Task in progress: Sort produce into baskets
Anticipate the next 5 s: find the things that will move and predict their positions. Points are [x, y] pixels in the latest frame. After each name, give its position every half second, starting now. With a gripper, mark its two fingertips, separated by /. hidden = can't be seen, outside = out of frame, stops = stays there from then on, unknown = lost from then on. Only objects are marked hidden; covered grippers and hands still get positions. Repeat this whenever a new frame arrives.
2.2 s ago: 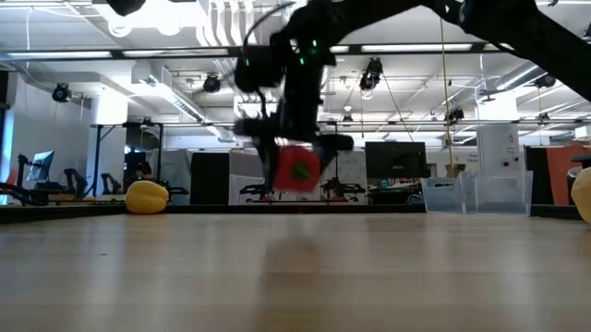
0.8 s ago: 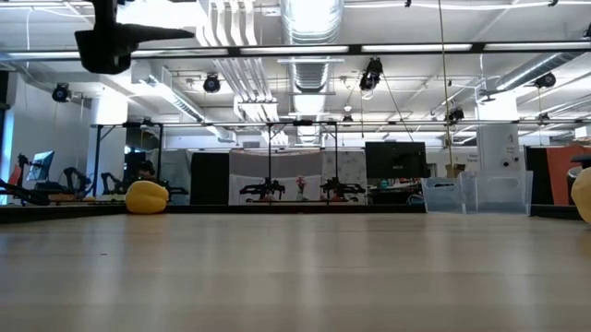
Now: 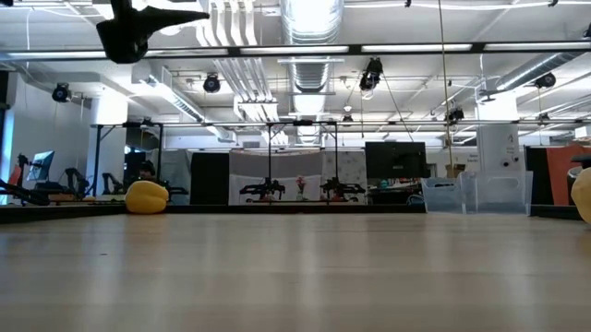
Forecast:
yellow bell pepper: [589, 195] [589, 195] [589, 195] [589, 195] [589, 195] [589, 195] [589, 195] [589, 195] [583, 189] [566, 177] [499, 155]
robot's left gripper: [206, 12]/outside [202, 11]/outside [206, 21]/outside [206, 19]/outside [197, 19]/outside [198, 14]/outside [189, 22]/outside [185, 18]/outside [182, 32]/outside [185, 49]/outside [208, 78]/[216, 42]
robot's right gripper: outside outside outside outside outside outside outside outside [568, 167]/outside [584, 211]/outside [472, 156]/[513, 152]

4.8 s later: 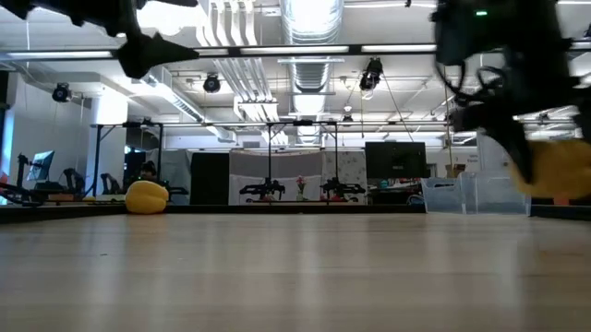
yellow bell pepper: [555, 169] [467, 154] [461, 172] [463, 192] stops
yellow bell pepper: [147, 197] [147, 197] [147, 197] [147, 197] [147, 197] [147, 197] [143, 197] [140, 197] [137, 197] [156, 192] [229, 182]
robot's left gripper: [197, 53]/[195, 7] [207, 119]/[224, 94] [191, 143]/[215, 135] [191, 142]/[205, 144] [174, 141]/[179, 145] [162, 166]/[162, 168] [154, 180]/[150, 186] [148, 188]/[149, 192] [148, 190]/[149, 192] [153, 188]/[158, 188] [233, 170]/[240, 163]
robot's right gripper: [534, 179]/outside [446, 149]/[477, 145] [446, 174]/[473, 173] [445, 191]/[479, 187] [424, 139]/[457, 139] [395, 96]/[424, 105] [382, 98]/[410, 108] [378, 95]/[407, 107] [375, 94]/[403, 107] [374, 93]/[401, 106] [372, 93]/[396, 105]

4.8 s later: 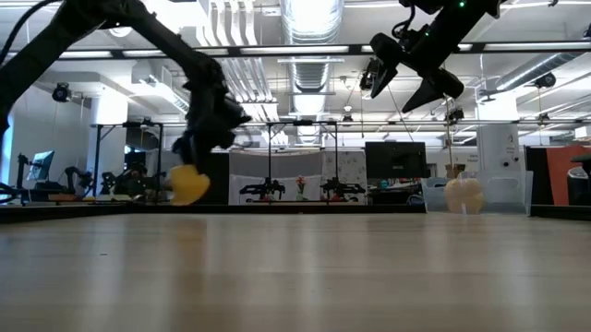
yellow bell pepper: [188, 184] [289, 179] [315, 188] [331, 193] [332, 193] [330, 193] [334, 173] [391, 148] [469, 170] [483, 193] [482, 195]
robot's left gripper: [190, 177]/[197, 173] [286, 169]/[293, 158] [316, 177]/[326, 162] [311, 131]/[322, 110] [217, 92]/[219, 54] [199, 80]/[193, 27] [201, 66]/[193, 12] outside outside [105, 13]/outside [100, 23]/outside
robot's right gripper: [374, 93]/[402, 106] [374, 101]/[389, 112] [373, 115]/[379, 129] [356, 120]/[365, 135] [346, 147]/[344, 150] [340, 163]/[334, 169] [331, 188]/[330, 191] [393, 129]/[400, 126] [464, 164]/[487, 153] [446, 114]/[475, 114] outside/[402, 33]

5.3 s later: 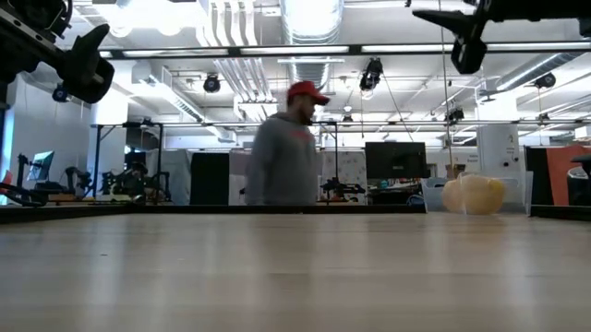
robot's left gripper: [101, 26]/outside [120, 39]/outside [135, 53]/[100, 13] [138, 79]/[108, 43] [115, 74]/[60, 40] [116, 84]/[63, 50] [117, 90]/[64, 57] [117, 93]/[64, 60] stops
robot's right gripper: outside/[413, 6] outside [474, 34]/[474, 34] [464, 108]/[464, 108] [462, 129]/[462, 129] [462, 129]/[462, 129] [462, 129]/[462, 129] [461, 94]/[461, 94] stops

